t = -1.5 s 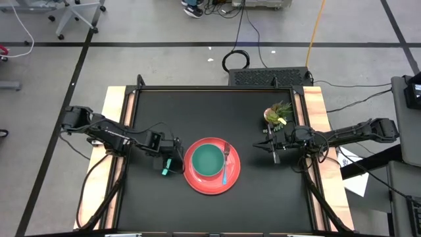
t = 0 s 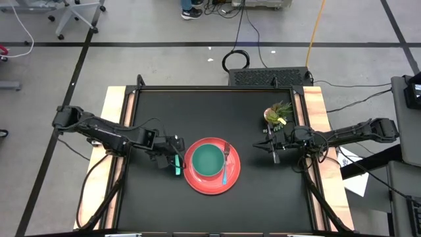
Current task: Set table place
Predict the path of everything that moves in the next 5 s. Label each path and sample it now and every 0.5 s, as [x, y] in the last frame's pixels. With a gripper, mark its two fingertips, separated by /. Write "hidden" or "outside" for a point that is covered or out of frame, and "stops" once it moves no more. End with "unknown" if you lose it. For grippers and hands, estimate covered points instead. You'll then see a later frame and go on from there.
spoon with mint handle: [177, 157] [181, 156] [184, 155] [191, 152] [198, 150] [204, 153] [206, 154] [209, 154] [212, 155] [216, 156] [215, 156]
left gripper: [175, 158]/[179, 158] [179, 157]/[183, 156] [183, 156]/[186, 154] [192, 154]/[194, 150] [200, 152]/[200, 149] [206, 154]/[206, 150] [209, 155]/[208, 151] [212, 155]/[211, 151] [216, 155]/[214, 151] [219, 156]/[218, 153] [218, 158]/[217, 154]

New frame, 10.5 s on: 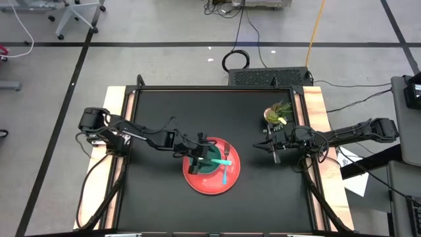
left gripper: [215, 165]/[216, 146] [212, 163]/[214, 145] [209, 157]/[212, 142] [201, 145]/[204, 130] [198, 144]/[201, 129] [196, 143]/[200, 128] [188, 139]/[191, 128] [180, 135]/[182, 127] [176, 134]/[176, 129] [171, 134]/[172, 131] [167, 134]/[167, 133]

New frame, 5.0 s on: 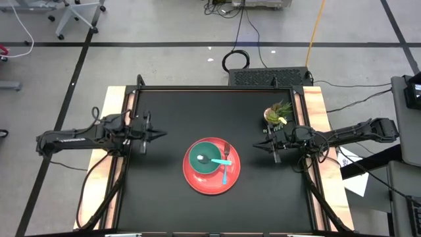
left gripper: [167, 134]/[167, 133] [167, 135]/[167, 134] [168, 136]/[168, 135] [168, 139]/[168, 138] [168, 142]/[168, 141] [168, 145]/[168, 143] [168, 144]/[168, 143] [168, 143]/[168, 142] [168, 143]/[168, 142] [166, 146]/[166, 145] [165, 147]/[165, 145]
right gripper: [253, 146]/[253, 144] [253, 146]/[253, 144] [253, 146]/[253, 144] [253, 145]/[253, 143] [253, 139]/[253, 138] [259, 139]/[259, 137] [262, 140]/[262, 138] [263, 142]/[263, 141] stops

